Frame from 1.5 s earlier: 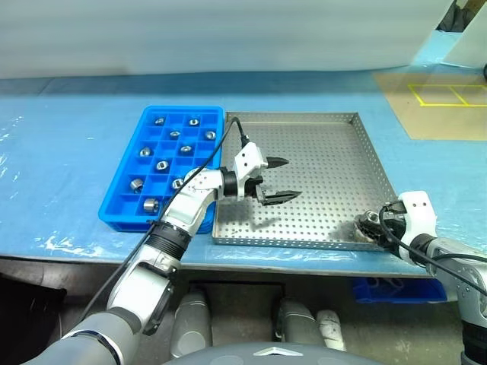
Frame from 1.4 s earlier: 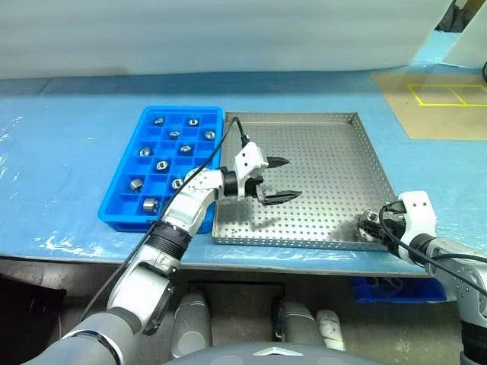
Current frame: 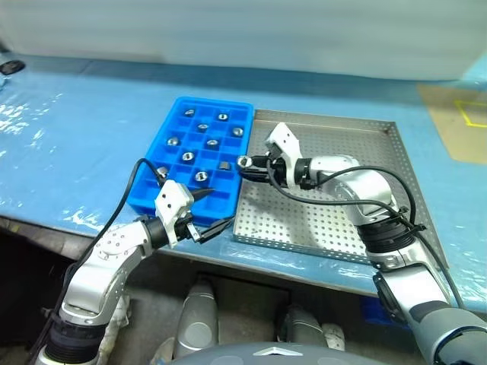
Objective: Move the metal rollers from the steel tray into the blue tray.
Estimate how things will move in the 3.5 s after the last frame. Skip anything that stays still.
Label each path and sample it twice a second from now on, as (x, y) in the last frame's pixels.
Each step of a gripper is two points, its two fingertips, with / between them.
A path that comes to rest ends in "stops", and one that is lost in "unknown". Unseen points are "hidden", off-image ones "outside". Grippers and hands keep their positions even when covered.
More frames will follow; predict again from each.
metal roller: (243, 162) (238, 175) (243, 185) (243, 197) (240, 200) (197, 207) stops
left gripper: (215, 189)/(235, 217) (214, 192)/(236, 219) (216, 191)/(237, 218) (214, 192)/(234, 220) (232, 164)/(253, 188) (261, 146)/(281, 168) (257, 151)/(276, 174) (255, 153)/(273, 176)
right gripper: (243, 158)/(238, 170) (239, 170)/(235, 185) (246, 179)/(242, 195) (248, 181)/(243, 202) (285, 147)/(265, 163) (350, 165)/(318, 171) (346, 163)/(314, 174) (337, 160)/(307, 174)

